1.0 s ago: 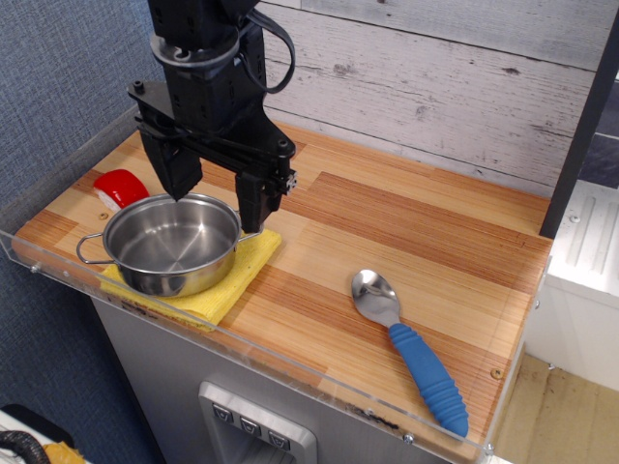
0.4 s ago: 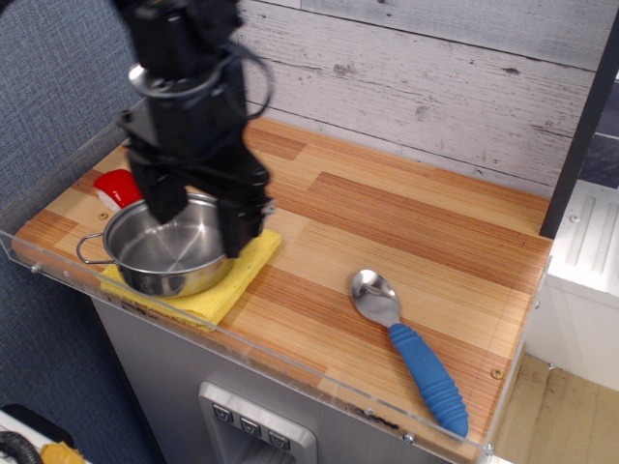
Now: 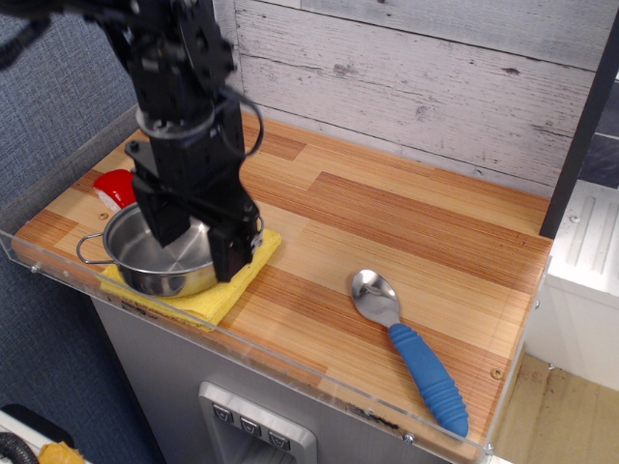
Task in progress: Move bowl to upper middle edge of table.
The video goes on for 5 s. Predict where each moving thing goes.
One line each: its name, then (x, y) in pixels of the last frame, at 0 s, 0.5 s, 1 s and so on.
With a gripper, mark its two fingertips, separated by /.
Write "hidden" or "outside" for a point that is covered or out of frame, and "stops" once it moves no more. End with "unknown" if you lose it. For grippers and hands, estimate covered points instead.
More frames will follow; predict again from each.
steel bowl with two handles: (171, 244) (170, 243) (166, 243) (146, 236) (157, 212) (175, 184) (230, 172) (330, 166) (363, 167) (362, 179) (364, 182)
black robot gripper: (167, 243)/(226, 280) (165, 265)/(216, 302) (157, 266)/(196, 294) (163, 259)/(180, 270) (180, 233)/(193, 243) (199, 203)/(213, 215) (253, 193)/(265, 205) (350, 190)/(360, 202) (378, 191)/(387, 203) (375, 205)/(383, 217) (367, 200)/(387, 224)

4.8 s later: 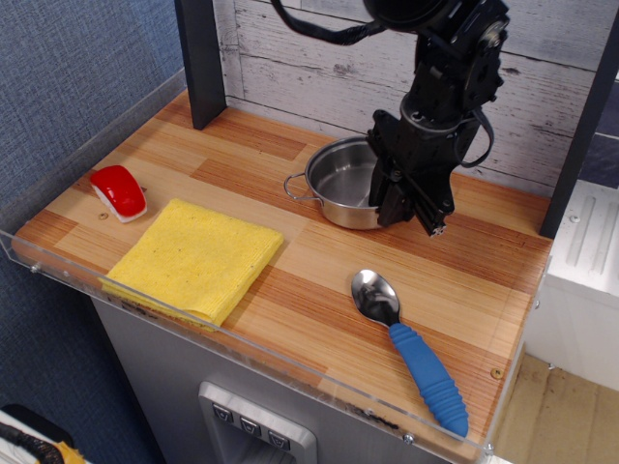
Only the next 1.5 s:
black robot gripper: (376, 212)/(386, 224) (354, 182)/(388, 224) (287, 153)/(339, 196) (207, 124)/(265, 156)

